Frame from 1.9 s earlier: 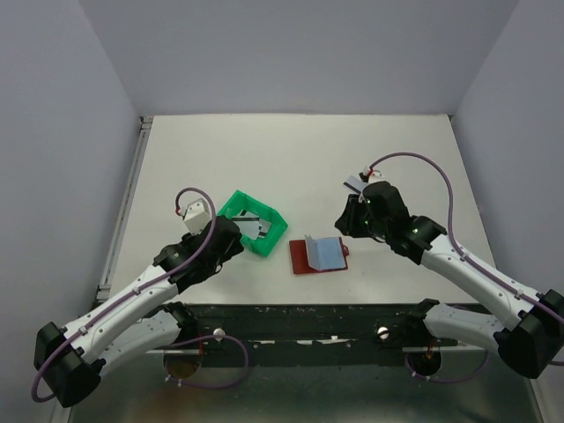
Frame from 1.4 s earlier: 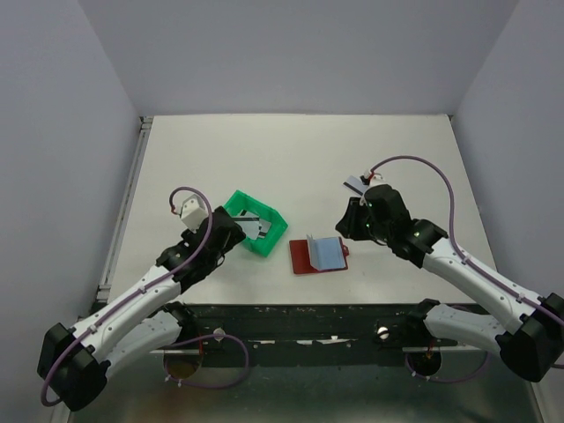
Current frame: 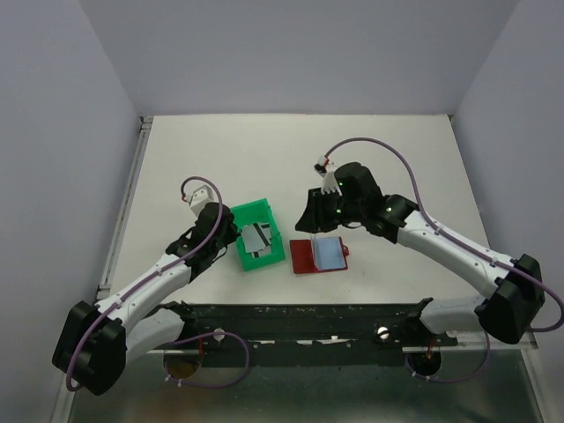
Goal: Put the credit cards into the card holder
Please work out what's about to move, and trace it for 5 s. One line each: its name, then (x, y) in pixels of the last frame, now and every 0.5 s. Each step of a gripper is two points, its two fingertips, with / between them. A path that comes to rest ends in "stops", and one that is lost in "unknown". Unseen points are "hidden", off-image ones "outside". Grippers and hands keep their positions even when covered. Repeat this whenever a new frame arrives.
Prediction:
green plastic bin: (258, 234) (257, 236) (259, 237) (265, 238) stops
grey card with black stripe: (255, 236) (255, 239) (258, 240) (264, 240) stops
robot's right gripper: (296, 228)/(302, 226) (255, 241)/(265, 237) (253, 237)/(264, 233) (265, 247)/(278, 242) (266, 244)/(281, 238) (262, 241)/(279, 232) (262, 241)/(278, 233) (261, 243)/(277, 235) (265, 241)/(268, 239) (265, 242)/(265, 242) (272, 232)/(272, 232)

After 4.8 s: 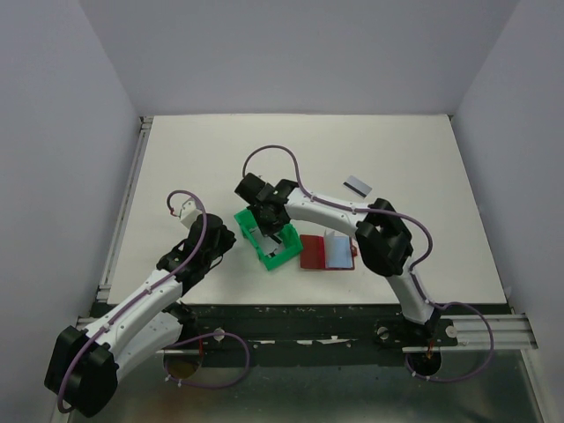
robot's right gripper: (269, 234)/(269, 234) (281, 231)/(281, 231) (284, 232)/(284, 232) (275, 238)/(275, 238) (271, 239)/(271, 239) (262, 239)/(269, 235) (261, 242)/(271, 238) (261, 246)/(273, 241) (259, 247)/(271, 242) (259, 245)/(269, 242) (255, 243)/(262, 241)

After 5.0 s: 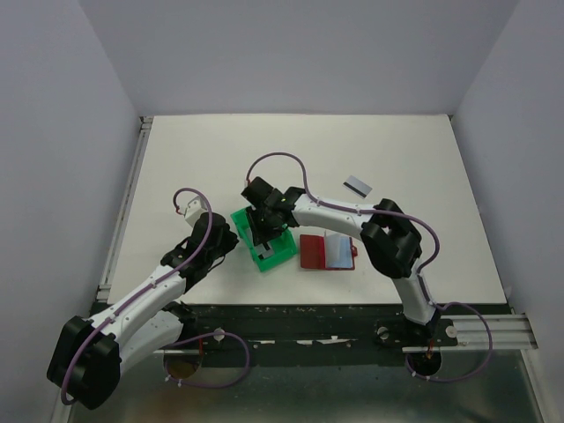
robot's left gripper: (235, 234)/(235, 234) (235, 235)/(235, 235) (239, 234)/(239, 234) (241, 234)/(241, 234) (241, 235)/(241, 235) (241, 235)/(241, 235) (241, 235)/(241, 235) (240, 236)/(240, 236) (240, 236)/(240, 236) (240, 236)/(240, 236) (236, 223)/(237, 223)
robot's right gripper: (255, 243)/(262, 241) (259, 238)/(269, 235) (262, 237)/(272, 234) (262, 243)/(272, 240) (259, 246)/(269, 243) (256, 246)/(265, 243) (254, 242)/(262, 240) (256, 240)/(258, 239) (254, 238)/(254, 238) (260, 240)/(260, 240) (266, 233)/(266, 233)

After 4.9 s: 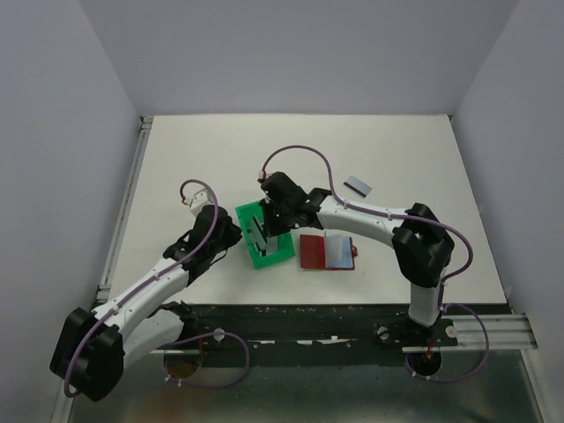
grey card with black stripe: (258, 230) (266, 223) (267, 215) (259, 207) (256, 207) (256, 208) (263, 212) (269, 213) (270, 215) (271, 217) (271, 219)
robot's left gripper: (238, 228)/(238, 228) (233, 220)/(235, 219) (233, 213)/(241, 210) (240, 203)/(248, 200) (248, 204)/(254, 202) (255, 203)/(255, 203) (262, 208)/(262, 208) (268, 206)/(268, 206) (270, 207)/(270, 207) (270, 212)/(270, 212) (271, 212)/(271, 212)
robot's right gripper: (265, 234)/(265, 234) (271, 231)/(271, 231) (277, 219)/(277, 219) (268, 211)/(268, 211) (267, 214)/(267, 214) (268, 215)/(269, 215) (280, 214)/(285, 211) (283, 218)/(289, 216) (281, 219)/(288, 217) (279, 218)/(286, 216) (276, 218)/(282, 218)

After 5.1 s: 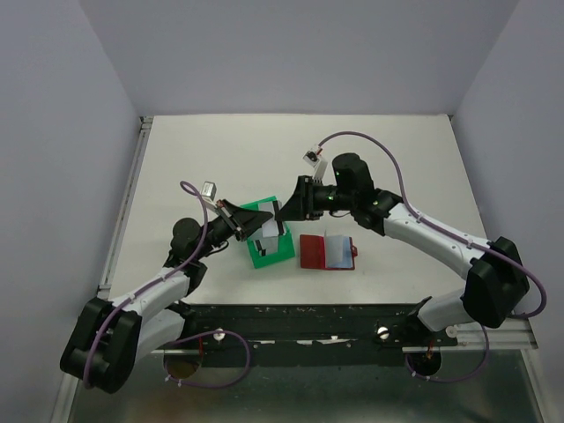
robot's right gripper: (275, 218)/(280, 217) (274, 218)/(278, 218) (277, 219)/(279, 219) (279, 218)/(281, 218) (281, 217)/(283, 217) (283, 216)/(284, 216) (284, 215)/(284, 215) (285, 215)/(285, 215) (284, 216)/(286, 216) (287, 222)/(290, 222) (287, 222)/(287, 222)

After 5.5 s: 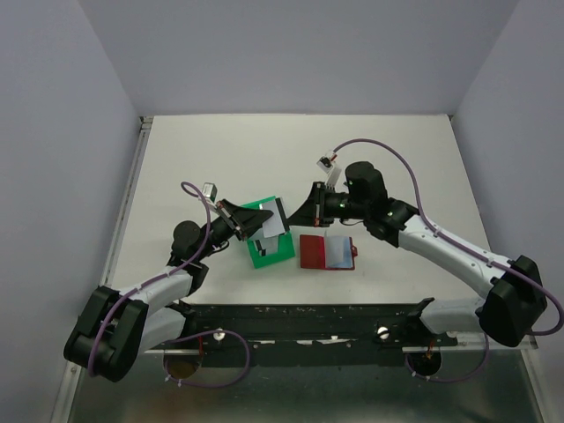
green plastic bin: (267, 232) (267, 232) (267, 232) (267, 232) (267, 232) (267, 232) (267, 232) (267, 232) (258, 225) (253, 221) (253, 221)
grey card with black stripe: (275, 217) (285, 212) (301, 207) (325, 207) (340, 213) (345, 216) (346, 219) (347, 220) (344, 221) (329, 216) (314, 209)
grey card with black stripe: (272, 219) (272, 219) (273, 219) (280, 208) (301, 194) (309, 201) stops
robot's left gripper: (271, 210)/(271, 210) (271, 210)/(271, 210) (271, 211)/(271, 211) (276, 190)/(276, 190) (301, 189)/(301, 189) (298, 197)/(301, 196) (278, 206)/(284, 205) (260, 213)/(266, 212) (235, 196)/(242, 194) (259, 185)/(273, 183) (281, 200)/(286, 202)
robot's right gripper: (287, 222)/(287, 222) (294, 220)/(294, 220) (313, 210)/(313, 210) (334, 213)/(334, 213) (349, 221)/(349, 221) (352, 224)/(352, 224) (353, 226)/(353, 226) (354, 226)/(354, 226) (356, 230)/(356, 230) (333, 225)/(333, 225) (322, 215)/(322, 215)

